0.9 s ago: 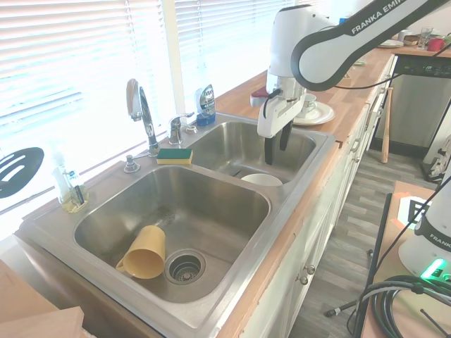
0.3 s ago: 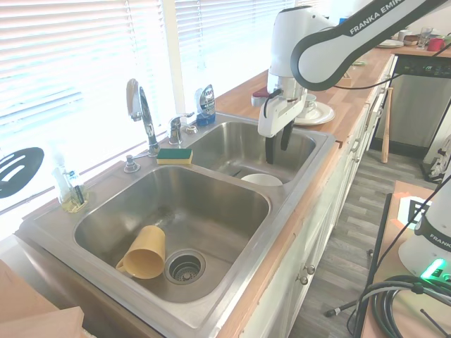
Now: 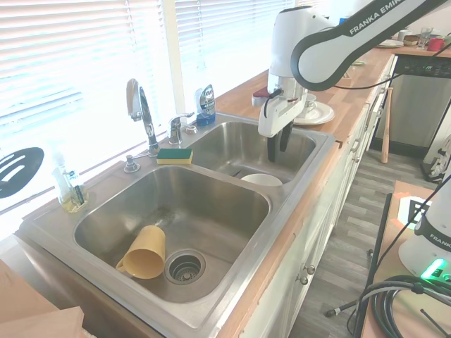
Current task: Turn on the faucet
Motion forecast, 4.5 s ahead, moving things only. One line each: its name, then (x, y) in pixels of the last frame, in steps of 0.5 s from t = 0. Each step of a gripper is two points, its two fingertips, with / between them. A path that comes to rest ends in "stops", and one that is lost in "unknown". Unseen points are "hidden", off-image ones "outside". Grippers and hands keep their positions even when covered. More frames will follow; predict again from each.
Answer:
chrome faucet handle: (179, 119) (179, 119) (179, 119) (179, 119) (177, 117) (174, 114) stops
gripper: (284, 151)/(274, 161) (280, 153)/(272, 162) (236, 148)/(236, 148) (198, 135)/(198, 135) (191, 127)/(191, 127) (175, 109)/(175, 109) (179, 105)/(179, 105) (197, 129)/(197, 129) (240, 137)/(240, 137) (276, 142)/(276, 142)

